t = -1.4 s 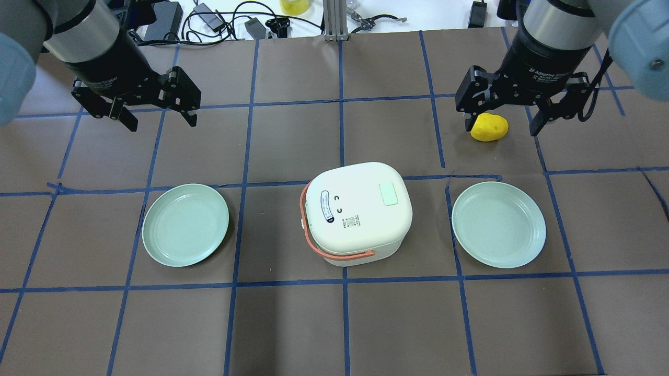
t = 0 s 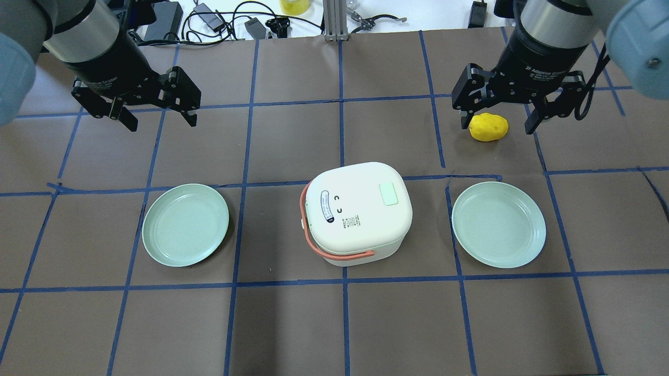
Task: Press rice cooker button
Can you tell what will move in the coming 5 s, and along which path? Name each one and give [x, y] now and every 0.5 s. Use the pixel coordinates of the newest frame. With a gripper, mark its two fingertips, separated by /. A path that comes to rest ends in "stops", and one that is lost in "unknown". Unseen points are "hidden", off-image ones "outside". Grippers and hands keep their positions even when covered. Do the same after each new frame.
robot's right gripper: [466, 124]/[525, 129] [466, 126]/[525, 131] [467, 128]/[526, 132] [468, 129]/[527, 133] [467, 130]/[525, 135] [459, 131]/[517, 138] [431, 149]/[467, 154] [413, 165]/[413, 165] [398, 173]/[398, 173] [392, 184]/[392, 184] [391, 192]/[391, 192]

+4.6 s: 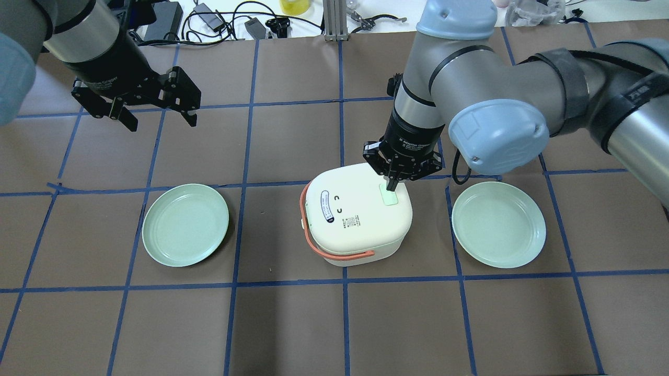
robot's right gripper: [392, 186]/[392, 186] [391, 192]/[391, 192] [391, 194]/[391, 194] [391, 194]/[391, 194] [391, 195]/[391, 195] [390, 178]/[390, 178] [400, 135]/[405, 136] [403, 113]/[445, 121] [427, 112]/[484, 113] [467, 112]/[525, 111] [473, 111]/[531, 111]

